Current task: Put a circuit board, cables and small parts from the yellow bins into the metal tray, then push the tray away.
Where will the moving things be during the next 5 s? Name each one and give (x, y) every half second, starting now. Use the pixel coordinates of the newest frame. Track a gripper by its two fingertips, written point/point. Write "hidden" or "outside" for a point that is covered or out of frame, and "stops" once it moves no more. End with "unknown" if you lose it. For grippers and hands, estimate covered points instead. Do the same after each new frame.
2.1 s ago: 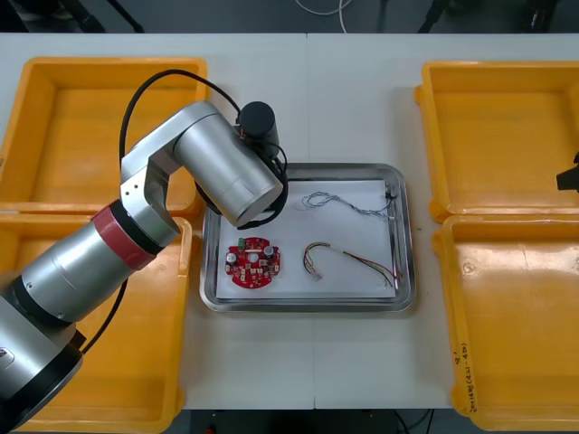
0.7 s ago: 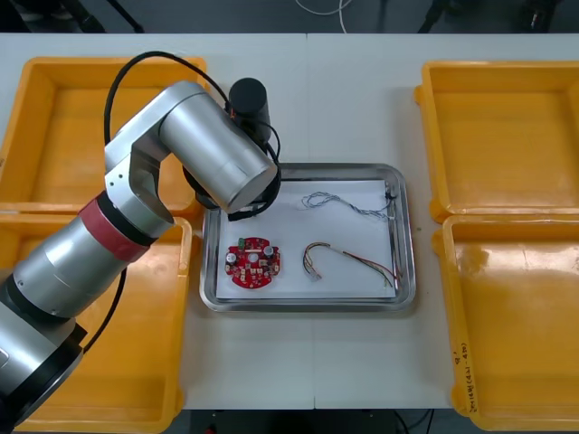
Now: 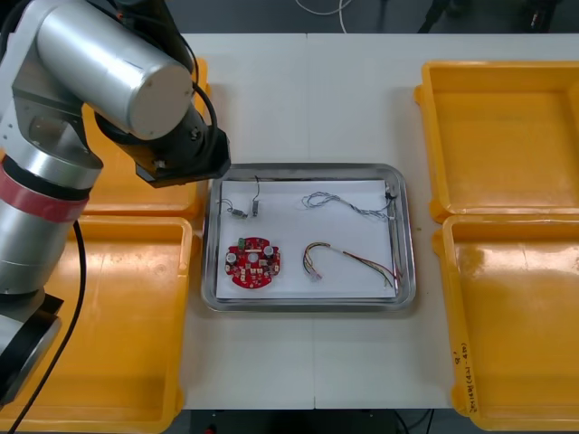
robot's left gripper: (218, 173)/(186, 179) (169, 145)/(137, 152) (115, 128)/(81, 132) (86, 178)/(53, 183) (64, 226)/(28, 232) (52, 256)/(15, 262) stops
robot's right gripper: outside outside outside (559, 238)/outside (480, 214)/(509, 203) (405, 213)/(429, 193) (336, 242)/(353, 214) (321, 260)/(326, 229) (315, 280)/(316, 248) (316, 301)/(316, 269) (310, 317)/(311, 285)

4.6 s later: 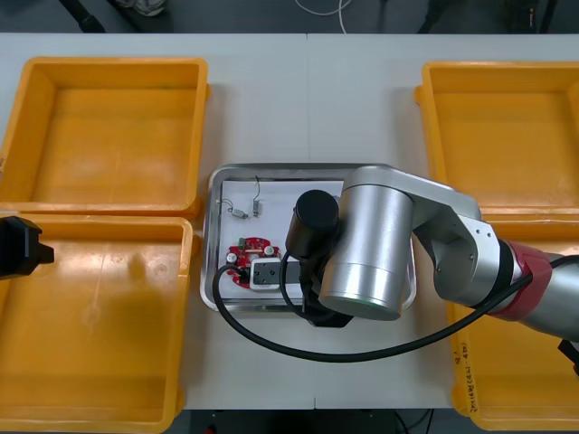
metal tray: (308, 237) (308, 237) (308, 237) (308, 237) (308, 237) (308, 238) (308, 235) (304, 218) (306, 198) (307, 178) (308, 158)
red circuit board: (252, 262) (252, 262) (252, 262) (252, 262) (252, 262) (252, 263) (252, 259) (250, 244) (253, 222) (256, 200) (256, 179)
grey twisted cable: hidden (348, 204) (348, 204) (348, 204) (348, 204) (348, 205) (348, 203) (344, 189) (346, 173) (349, 156) (347, 136)
multicoloured cable: hidden hidden (348, 262) (348, 262) (348, 262) (348, 263) (348, 260) (345, 245) (345, 226) (346, 207) (345, 186)
small grey wired part: (236, 212) (236, 212) (236, 212) (236, 212) (236, 212) (236, 212) (237, 209) (233, 195) (238, 174) (243, 154) (243, 135)
small grey wired part: (256, 204) (256, 204) (256, 204) (256, 204) (256, 204) (256, 205) (257, 202) (253, 188) (258, 168) (262, 148) (262, 130)
robot's right gripper: (316, 305)/(317, 274) (307, 319)/(308, 288) (304, 331)/(304, 299) (304, 326)/(304, 296) (303, 322)/(303, 292) (303, 312)/(303, 302) (303, 308)/(303, 299) (300, 290)/(300, 281) (303, 270)/(303, 262) (301, 247)/(302, 239) (300, 222)/(301, 215)

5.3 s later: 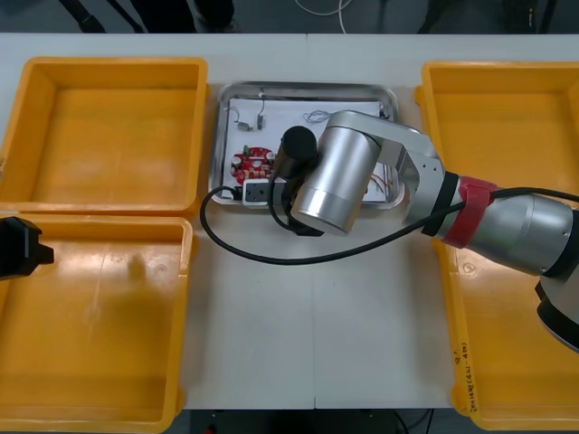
metal tray: (308, 145) (314, 125) (322, 113) (322, 104) (315, 99) stops
red circuit board: (255, 166) (265, 147) (274, 133) (274, 123) (268, 118) stops
grey twisted cable: (345, 123) (352, 105) (360, 94) (361, 87) (354, 81) (351, 78) stops
multicoloured cable: (345, 173) (351, 152) (357, 141) (356, 133) (350, 126) (347, 123) stops
small grey wired part: (242, 124) (251, 106) (260, 93) (263, 83) (257, 78) stops
small grey wired part: (261, 118) (269, 100) (278, 88) (281, 79) (274, 75) stops
robot's right gripper: (301, 209)/(301, 201) (309, 184)/(309, 177) (316, 172)/(317, 166) (316, 160)/(317, 153) (310, 156)/(310, 150) (306, 155)/(306, 147) (309, 169)/(312, 144) (320, 170)/(324, 145) (326, 166)/(334, 139) (357, 172)/(377, 146) (432, 183)/(464, 173)

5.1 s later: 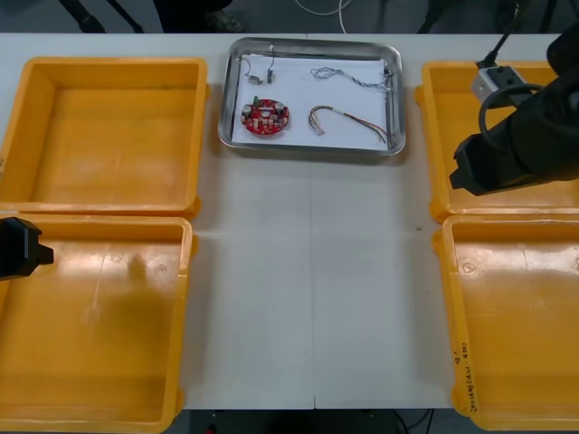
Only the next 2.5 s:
robot's right gripper: (450, 183)/(484, 177) (530, 202)/(568, 202) (558, 222)/outside outside outside outside

